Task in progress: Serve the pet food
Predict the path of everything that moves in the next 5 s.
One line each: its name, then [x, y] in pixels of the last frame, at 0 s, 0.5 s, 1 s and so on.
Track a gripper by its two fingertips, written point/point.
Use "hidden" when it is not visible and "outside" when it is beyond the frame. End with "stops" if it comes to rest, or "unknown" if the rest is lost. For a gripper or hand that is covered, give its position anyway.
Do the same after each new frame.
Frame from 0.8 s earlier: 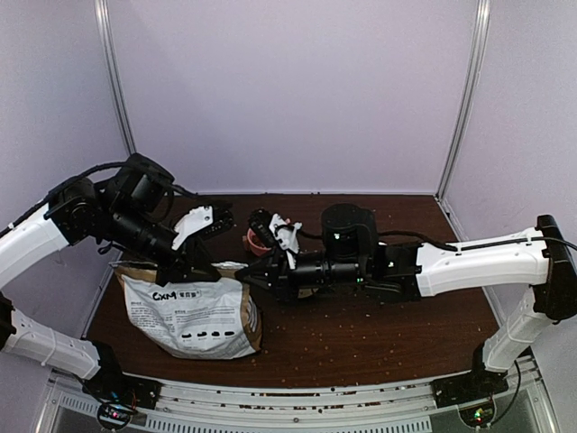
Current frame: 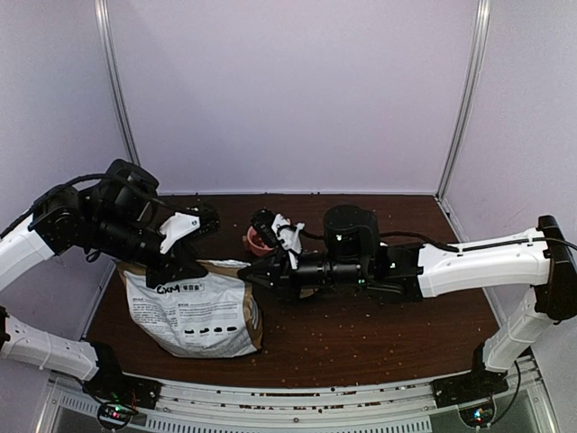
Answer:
white and brown pet food bag: [192, 307] [195, 304] [198, 301] [203, 297] [205, 294] stops
robot's left gripper: [203, 267]/[204, 273] [191, 260]/[193, 268] [178, 254]/[181, 261] [173, 252]/[173, 252] [165, 245]/[165, 246] [155, 239]/[159, 245] [129, 229]/[141, 240] [96, 209]/[122, 225] [95, 190]/[128, 195] [84, 239]/[113, 229] [94, 264]/[124, 255]
robot's right gripper: [241, 273]/[241, 272] [242, 272]/[243, 272] [243, 271]/[244, 270] [244, 269]/[244, 269] [244, 266]/[244, 266] [244, 265]/[245, 264] [246, 266]/[246, 265] [238, 275]/[249, 252] [282, 226]/[312, 207] [414, 225]/[444, 227] [447, 238]/[477, 244]

